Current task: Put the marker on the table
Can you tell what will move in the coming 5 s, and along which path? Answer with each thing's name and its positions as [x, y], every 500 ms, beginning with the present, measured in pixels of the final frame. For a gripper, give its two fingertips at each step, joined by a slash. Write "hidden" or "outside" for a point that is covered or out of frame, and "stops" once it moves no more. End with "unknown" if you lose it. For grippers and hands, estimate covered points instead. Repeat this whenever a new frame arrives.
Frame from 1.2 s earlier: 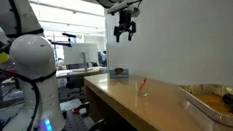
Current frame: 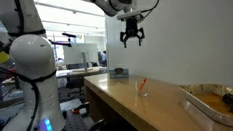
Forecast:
gripper: [140, 46]/[126, 48] [144, 60]/[131, 61] [146, 70]/[133, 70] [145, 76]/[134, 76] [144, 80]/[137, 80] [143, 81]/[138, 81] [145, 80]/[142, 81] [145, 82]/[143, 83] [145, 82]/[143, 83] [148, 83]/[141, 84] [145, 86]/[142, 86]

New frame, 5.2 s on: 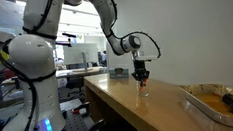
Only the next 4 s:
orange marker: [143, 85] [145, 83] [148, 77] [147, 70] [143, 66] [141, 72] [142, 76] [142, 85] [142, 85]
gripper: [144, 86]/[142, 86] [146, 85]/[144, 85] [150, 79]/[148, 80] [150, 70]/[148, 71] [145, 66]/[143, 67] [142, 73]/[141, 74] [143, 77]/[141, 77] [146, 76]/[139, 76] [146, 69]/[136, 70]

